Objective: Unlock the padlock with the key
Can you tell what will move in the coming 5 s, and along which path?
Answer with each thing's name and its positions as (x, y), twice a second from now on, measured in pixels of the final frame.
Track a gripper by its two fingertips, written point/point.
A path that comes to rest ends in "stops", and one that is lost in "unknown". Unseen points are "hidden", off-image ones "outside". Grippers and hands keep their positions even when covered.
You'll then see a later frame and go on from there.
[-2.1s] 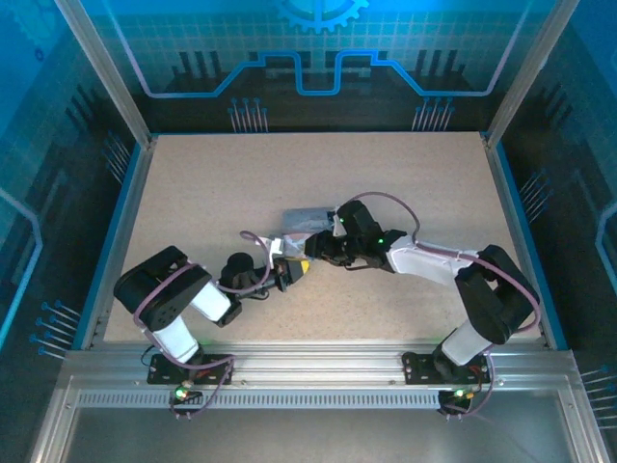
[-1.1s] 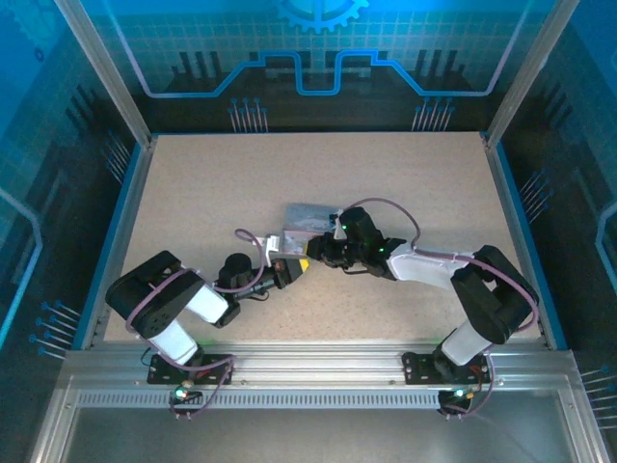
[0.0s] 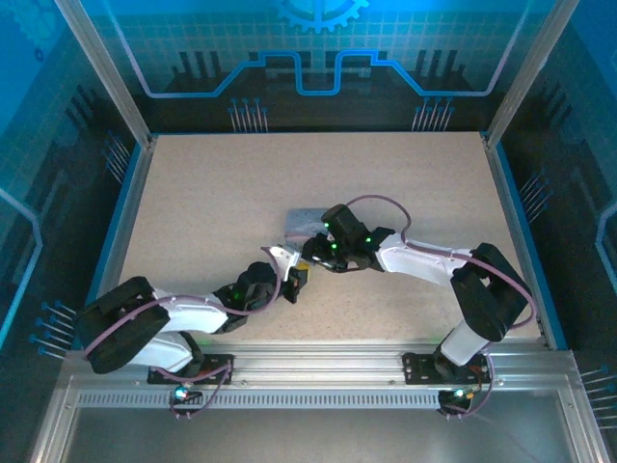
robot's left gripper: (308, 268)/(308, 268) (310, 266)/(310, 266) (309, 268)/(309, 268) (309, 270)/(309, 270) (310, 272)/(310, 272) (310, 273)/(310, 273) (310, 273)/(310, 273) (310, 274)/(310, 274) (313, 275)/(316, 274) (306, 276)/(314, 276) (295, 260)/(303, 259)
robot's right gripper: (304, 256)/(315, 261) (306, 251)/(322, 258) (315, 262)/(330, 269) (316, 269)/(329, 277) (316, 277)/(324, 284) (323, 272)/(331, 280) (316, 268)/(322, 276) (317, 268)/(318, 270) (324, 267)/(325, 268) (327, 266)/(328, 266) (338, 267)/(338, 267)

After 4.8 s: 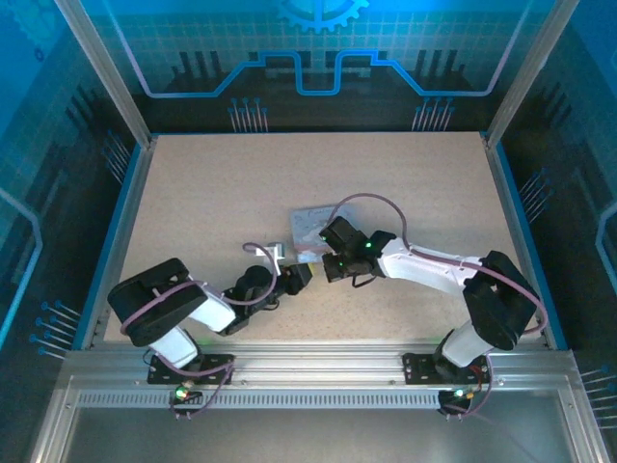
robot's left gripper: (303, 266)/(311, 266) (300, 261)/(307, 260) (300, 260)/(306, 260) (301, 260)/(307, 259) (301, 260)/(306, 259) (297, 254)/(303, 254) (281, 242)/(288, 241) (276, 230)/(283, 229) (257, 226)/(267, 225) (231, 240)/(244, 238) (234, 255)/(246, 253)
robot's right gripper: (333, 267)/(334, 266) (338, 264)/(338, 264) (336, 263)/(336, 263) (337, 259)/(337, 258) (326, 258)/(326, 258) (317, 249)/(317, 249) (317, 251)/(317, 251) (312, 247)/(312, 247) (302, 242)/(302, 242) (285, 277)/(285, 277) (292, 282)/(295, 283)

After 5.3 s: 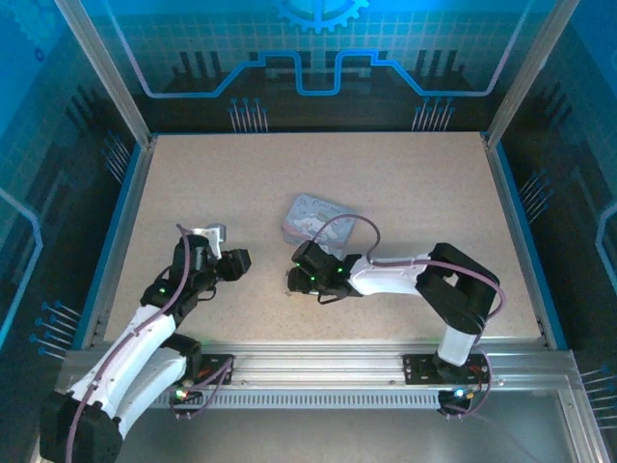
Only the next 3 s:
robot's left gripper: (235, 256)/(247, 255) (227, 244)/(253, 245) (213, 227)/(247, 228) (212, 225)/(245, 227) (207, 223)/(240, 226) (197, 211)/(230, 210) (199, 214)/(231, 213)
robot's right gripper: (294, 281)/(308, 283) (326, 249)/(360, 249) (418, 235)/(454, 245) (426, 217)/(460, 225) (420, 219)/(453, 224) (406, 217)/(439, 216) (406, 216)/(439, 215)

